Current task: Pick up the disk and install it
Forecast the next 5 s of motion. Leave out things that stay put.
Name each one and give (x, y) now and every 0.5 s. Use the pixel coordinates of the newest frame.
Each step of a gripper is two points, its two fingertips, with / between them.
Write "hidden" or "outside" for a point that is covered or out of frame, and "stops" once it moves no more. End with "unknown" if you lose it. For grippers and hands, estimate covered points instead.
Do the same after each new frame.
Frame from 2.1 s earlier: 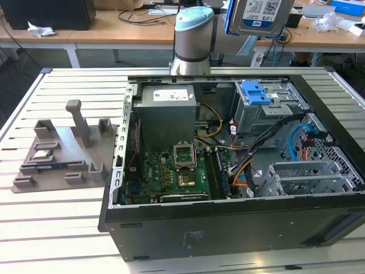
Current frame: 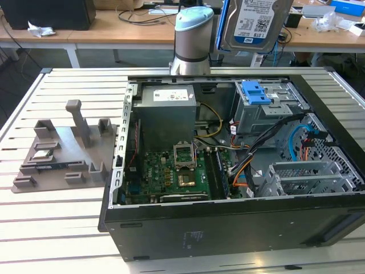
hard disk in blue caddy: (254, 6) (256, 10) (258, 16) (261, 23) (264, 27) (267, 31) (269, 36) (271, 40) (273, 45) (275, 49) (278, 53)
black robot gripper: outside (250, 4)/(248, 0) (251, 8)/(249, 3) (254, 15)/(251, 9) (255, 21)/(253, 14) (257, 26)/(255, 19) (259, 31)/(256, 24) (261, 36)/(258, 29) (263, 41)/(260, 34) (264, 46)/(262, 39) (267, 51)/(264, 43)

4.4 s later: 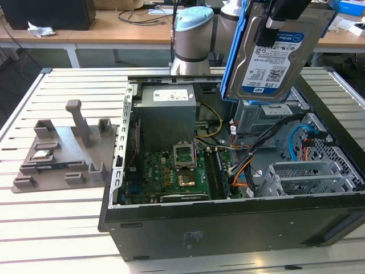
hard disk in blue caddy: (275, 49) (277, 53) (280, 57) (282, 61) (284, 65) (286, 69) (288, 73) (290, 77) (292, 82) (296, 88) (299, 94)
black robot gripper: (264, 45)/(261, 38) (266, 50)/(263, 42) (268, 55)/(265, 47) (270, 60)/(268, 52) (272, 64)/(269, 56) (274, 69)/(271, 61) (276, 73)/(273, 65) (278, 78)/(274, 70) (280, 84)/(277, 75) (283, 91)/(280, 82) (286, 98)/(283, 89)

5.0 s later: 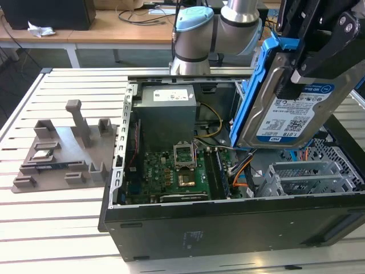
hard disk in blue caddy: (299, 94) (303, 97) (306, 99) (319, 104) (328, 109) (335, 116) (343, 120) (346, 121) stops
black robot gripper: (286, 98)/(283, 89) (291, 100)/(287, 92) (295, 103)/(291, 94) (309, 107)/(304, 99) (318, 113)/(313, 105) (326, 120)/(321, 112) (335, 123)/(330, 115) (339, 124)/(334, 116) stops

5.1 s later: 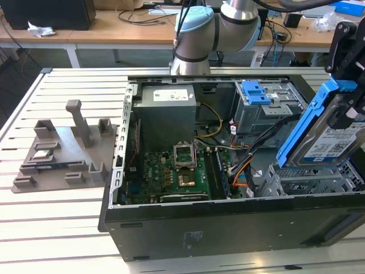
hard disk in blue caddy: (343, 124) (340, 128) (338, 132) (335, 135) (333, 139) (331, 142) (325, 149) (321, 153) (310, 167) (299, 181) (297, 183)
black robot gripper: (338, 128)/(332, 119) (335, 131)/(330, 123) (333, 135)/(328, 127) (331, 138)/(326, 131) (328, 142)/(323, 134) (326, 145)/(321, 138) (320, 152)/(316, 145) (316, 157)/(312, 150) (315, 160)/(308, 148) (314, 161)/(305, 146) (312, 159)/(306, 148)

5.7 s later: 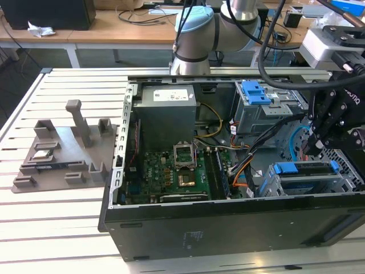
black robot gripper: (310, 155)/(307, 151) (316, 152)/(313, 148) (322, 150)/(319, 146) (329, 150)/(325, 146) (333, 150)/(329, 145) (334, 150)/(329, 144) (334, 150)/(328, 142) (332, 147)/(325, 137) (330, 143)/(321, 132) (328, 140)/(318, 128) (327, 144)/(318, 131)

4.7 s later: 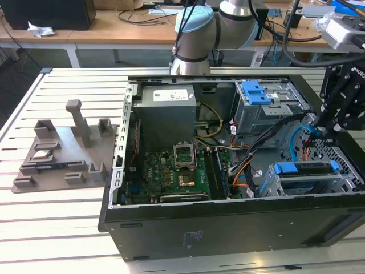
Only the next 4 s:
black power cable connector: (321, 136) (321, 136) (321, 136) (321, 136) (322, 139) (325, 144) (323, 151) (320, 156) (319, 159)
black robot gripper: (327, 138)/(317, 126) (327, 144)/(318, 131) (326, 144)/(319, 133) (324, 140)/(320, 135) (325, 143)/(321, 138) (327, 148)/(323, 143) (325, 156)/(321, 150) (323, 161)/(319, 155) (322, 164)/(318, 159)

